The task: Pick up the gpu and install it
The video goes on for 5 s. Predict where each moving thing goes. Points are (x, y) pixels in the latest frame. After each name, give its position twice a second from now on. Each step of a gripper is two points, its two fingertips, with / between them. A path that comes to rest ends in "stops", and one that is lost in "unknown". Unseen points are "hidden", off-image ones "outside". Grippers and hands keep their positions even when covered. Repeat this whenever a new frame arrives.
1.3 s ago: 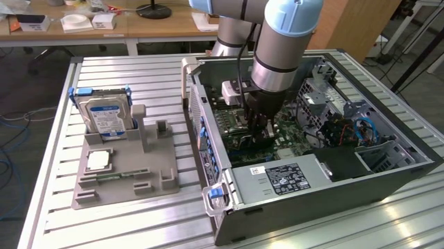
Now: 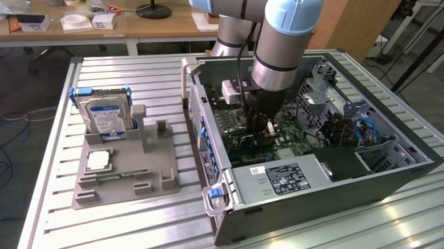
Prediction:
gripper: (249, 136)/(254, 147) (250, 132)/(255, 143) (251, 129)/(256, 140) (251, 129)/(256, 140) (253, 133)/(255, 137) stops

